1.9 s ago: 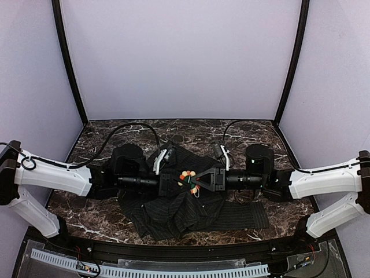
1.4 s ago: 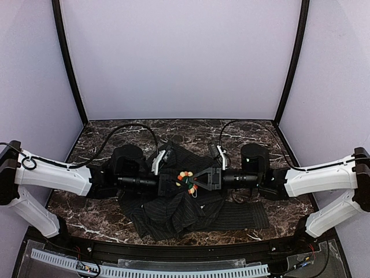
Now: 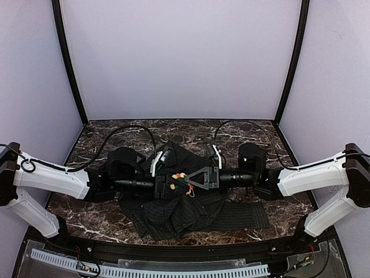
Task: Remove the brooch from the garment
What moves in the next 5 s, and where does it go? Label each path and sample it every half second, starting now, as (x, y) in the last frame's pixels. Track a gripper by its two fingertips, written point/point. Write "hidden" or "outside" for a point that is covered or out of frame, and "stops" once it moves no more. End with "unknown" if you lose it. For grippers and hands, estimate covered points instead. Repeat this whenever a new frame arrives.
flower brooch: (182, 184) (183, 183) (184, 182) (185, 182) (188, 176) (188, 176) (188, 176) (188, 175) (185, 174) (181, 174) (179, 174)
left gripper: (184, 186)/(183, 188) (186, 184)/(185, 186) (184, 184)/(183, 186) (177, 184)/(177, 186) (175, 181)/(175, 183) (180, 181)/(180, 183) stops
right gripper: (185, 179)/(187, 182) (188, 179)/(190, 182) (191, 178)/(192, 181) (191, 178)/(192, 181) (194, 172)/(195, 176) (194, 172)/(194, 176) (193, 171)/(194, 175) (193, 171)/(193, 175) (190, 171)/(190, 175) (184, 172)/(185, 175) (178, 173)/(180, 176)

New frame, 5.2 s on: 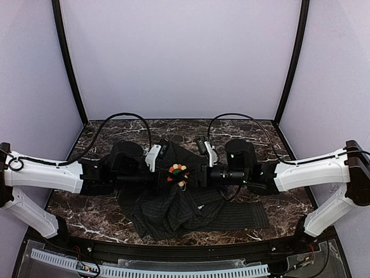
flower brooch: (178, 175) (179, 174) (179, 175) (180, 176) (179, 178) (180, 177) (183, 175) stops
right gripper: (176, 174)/(179, 177) (175, 177)/(179, 179) (176, 175)/(179, 178) (179, 176)/(181, 179) (177, 177)/(180, 180) (178, 176)/(180, 179) (183, 173)/(185, 176) (185, 172)/(186, 175) stops

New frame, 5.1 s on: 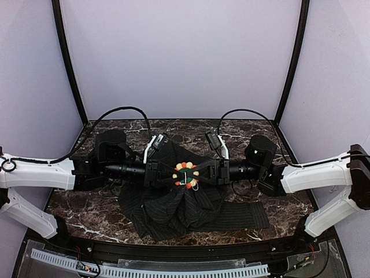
flower brooch: (186, 175) (184, 175) (183, 176) (182, 176) (182, 176) (182, 175) (179, 177) (177, 178) (174, 179) stops
left gripper: (183, 175)/(182, 181) (183, 176)/(182, 181) (182, 177)/(180, 181) (181, 177)/(180, 181) (180, 177)/(179, 181) (180, 177)/(179, 181) (178, 178)/(177, 181) (175, 179)/(175, 182) (173, 180)/(172, 183) stops
right gripper: (187, 173)/(188, 177) (186, 175)/(187, 178) (184, 178)/(186, 180) (183, 179)/(185, 181) (182, 179)/(184, 181) (182, 179)/(184, 181) (180, 179)/(182, 181) (178, 178)/(180, 181) (176, 178)/(178, 180) stops

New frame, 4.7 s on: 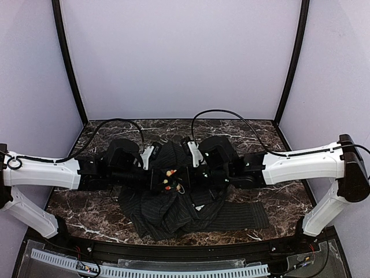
flower brooch: (172, 180) (171, 179) (171, 179) (171, 178) (172, 178) (171, 176) (172, 176) (176, 175) (179, 175) stops
right gripper: (172, 176)/(175, 180) (176, 176)/(179, 179) (175, 175)/(178, 179) (171, 176)/(175, 179) (172, 176)/(175, 179) (178, 175)/(181, 178) (186, 177)/(187, 180) (184, 181)/(186, 183) (180, 183)/(182, 185) (178, 180)/(181, 183) (177, 178)/(180, 181)

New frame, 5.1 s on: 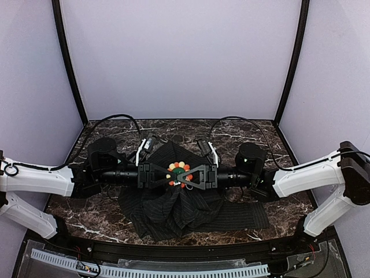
right gripper: (177, 177)/(180, 181) (177, 178)/(180, 181) (177, 179)/(180, 182) (177, 182)/(180, 184) (180, 178)/(183, 181) (183, 172)/(186, 176) (179, 174)/(182, 177) (175, 174)/(179, 178) (179, 175)/(182, 178) (182, 175)/(184, 178) (182, 176)/(184, 179)

